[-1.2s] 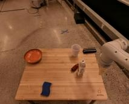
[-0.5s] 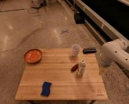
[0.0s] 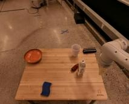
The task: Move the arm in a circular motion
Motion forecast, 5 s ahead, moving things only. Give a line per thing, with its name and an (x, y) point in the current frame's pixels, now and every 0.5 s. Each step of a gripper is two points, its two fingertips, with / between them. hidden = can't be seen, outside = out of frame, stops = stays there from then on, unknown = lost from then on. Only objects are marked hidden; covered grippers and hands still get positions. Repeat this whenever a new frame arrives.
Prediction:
robot's right gripper: (98, 74)/(95, 62) (98, 74)/(95, 62) (98, 74)/(95, 62) (97, 73)/(93, 62) (89, 65)/(84, 55) (79, 58)/(74, 49) (66, 61)/(59, 52) (58, 68)/(48, 60) (69, 76)/(57, 66) (91, 81)/(79, 69) (110, 78)/(99, 66)

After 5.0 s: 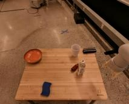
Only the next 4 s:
robot's right gripper: (110, 78)/(99, 66) (95, 64)/(88, 54) (80, 58)/(74, 50) (69, 62)/(61, 53) (63, 72)/(51, 64) (79, 80)/(65, 71) (105, 82)/(92, 72) (100, 70)/(89, 61) (86, 64)/(77, 57)

